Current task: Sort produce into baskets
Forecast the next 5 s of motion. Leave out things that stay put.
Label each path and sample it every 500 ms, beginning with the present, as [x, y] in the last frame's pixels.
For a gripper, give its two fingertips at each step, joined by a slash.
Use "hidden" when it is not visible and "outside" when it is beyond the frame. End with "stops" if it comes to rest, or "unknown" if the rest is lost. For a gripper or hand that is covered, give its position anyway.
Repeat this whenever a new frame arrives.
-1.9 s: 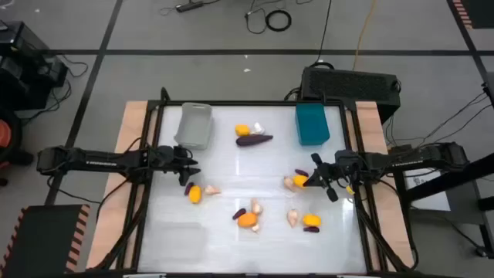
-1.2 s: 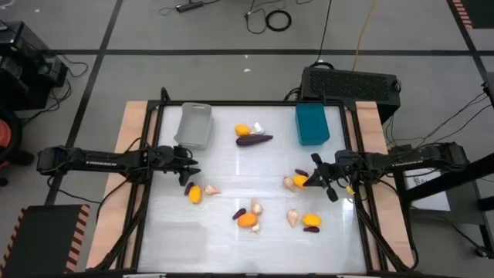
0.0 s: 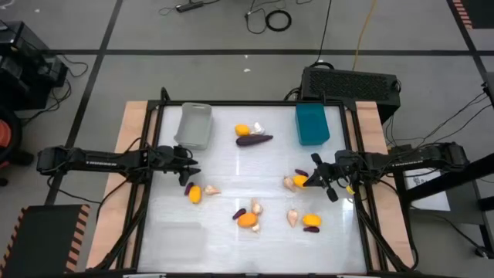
robot's left gripper: [198, 164]/[201, 171] [198, 164]/[201, 171] [198, 164]/[201, 171] [198, 162]/[201, 169] [202, 150]/[205, 156] [213, 163]/[212, 173] [239, 202]/[237, 214] [254, 219]/[253, 231] [251, 211]/[252, 222] stops
robot's right gripper: [303, 186]/[303, 185] [303, 186]/[303, 185] [303, 186]/[303, 185] [301, 183]/[300, 183] [302, 176]/[302, 176] [301, 171]/[301, 171] [292, 178]/[292, 178] [285, 186]/[284, 186] stops

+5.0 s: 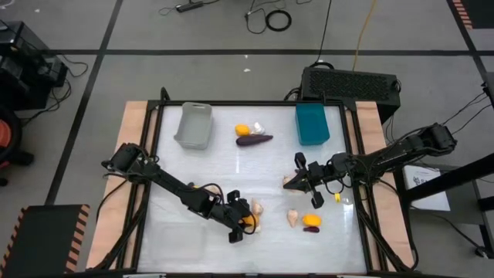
orange mango: [249, 220] [249, 220] [250, 220] [250, 220] [251, 220] [251, 220] [251, 221] [251, 218] [247, 205] [239, 175] [222, 152]
robot's left gripper: [249, 215]/[250, 225] [249, 215]/[249, 226] [252, 213]/[252, 224] [255, 212]/[254, 227] [255, 211]/[253, 230] [252, 211]/[251, 230] [252, 213]/[252, 232] [253, 214]/[253, 227] [248, 199]/[247, 210] [239, 169]/[240, 181] [222, 147]/[225, 157]

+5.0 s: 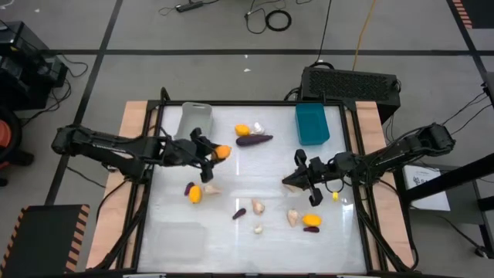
orange mango: [222, 152] [198, 125] [193, 123] [190, 122] [191, 123] [190, 128] hidden [190, 130] stops
robot's left gripper: [222, 147]/[225, 157] [197, 122]/[204, 129] [190, 120]/[198, 124] [191, 122]/[198, 127] [189, 121]/[200, 127] [194, 116]/[206, 123] [212, 128]/[220, 139] [233, 149]/[237, 163] [250, 159]/[253, 174] [259, 158]/[262, 173] [284, 169]/[285, 185]

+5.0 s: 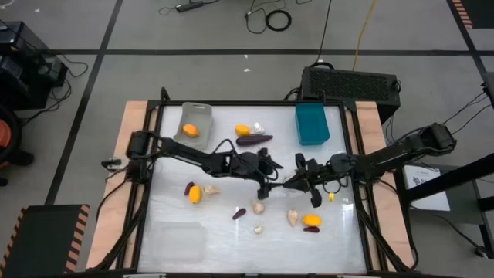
yellow lemon: hidden [301, 181] [301, 181] [301, 181] [301, 181] [301, 181] [301, 181] [301, 181] [302, 180] [299, 172] [271, 149]
robot's left gripper: [284, 169]/[285, 185] [306, 178]/[304, 194] [311, 179]/[308, 195] [306, 170]/[305, 185] [303, 173]/[303, 188] [302, 173]/[302, 188] [301, 173]/[301, 187] [300, 174]/[300, 184] [302, 175]/[302, 183] [300, 164]/[299, 172] [271, 144]/[271, 153]
robot's right gripper: [283, 187]/[283, 186] [303, 193]/[303, 192] [301, 185]/[301, 185] [306, 175]/[306, 175] [308, 173]/[308, 173] [311, 178]/[311, 178] [310, 178]/[310, 178] [310, 178]/[310, 178] [310, 178]/[310, 178] [310, 178]/[310, 178] [306, 180]/[306, 180]

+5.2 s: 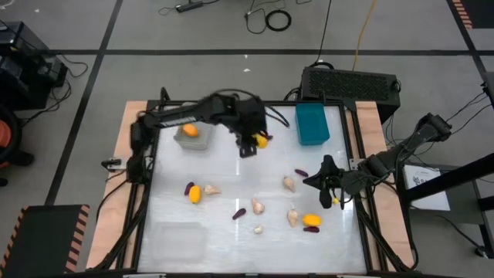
yellow lemon: [259, 141] [236, 130] [212, 119] [203, 114] [202, 121] hidden [202, 121] stops
robot's left gripper: [255, 134]/[256, 143] [203, 104]/[209, 110] [190, 109]/[197, 114] [189, 108]/[200, 116] [219, 112]/[228, 122] [229, 141]/[235, 151] [209, 171]/[218, 181] [206, 177]/[216, 187] [199, 186]/[209, 195] [202, 188]/[214, 196] [203, 188]/[214, 196]
robot's right gripper: [303, 182]/[303, 182] [302, 183]/[302, 183] [299, 182]/[299, 182] [298, 181]/[298, 181] [298, 181]/[298, 181] [298, 176]/[298, 176] [296, 176]/[296, 176] [292, 184]/[292, 184] [283, 192]/[283, 192] stops

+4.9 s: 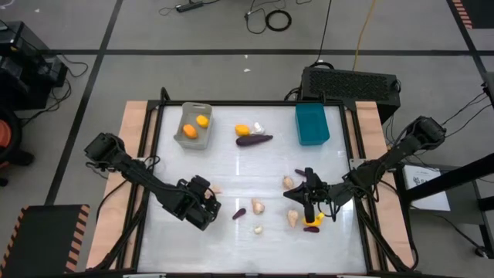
yellow lemon: hidden hidden [197, 194] [198, 194] hidden hidden hidden hidden hidden [196, 130] hidden
robot's left gripper: [203, 188]/[215, 196] [191, 187]/[203, 194] [191, 189]/[202, 196] [192, 189]/[200, 195] [198, 171]/[205, 177] [199, 138]/[206, 144] [200, 122]/[206, 127] [195, 117]/[202, 121] [190, 120]/[199, 125] [192, 118]/[203, 124] [213, 115]/[223, 123]

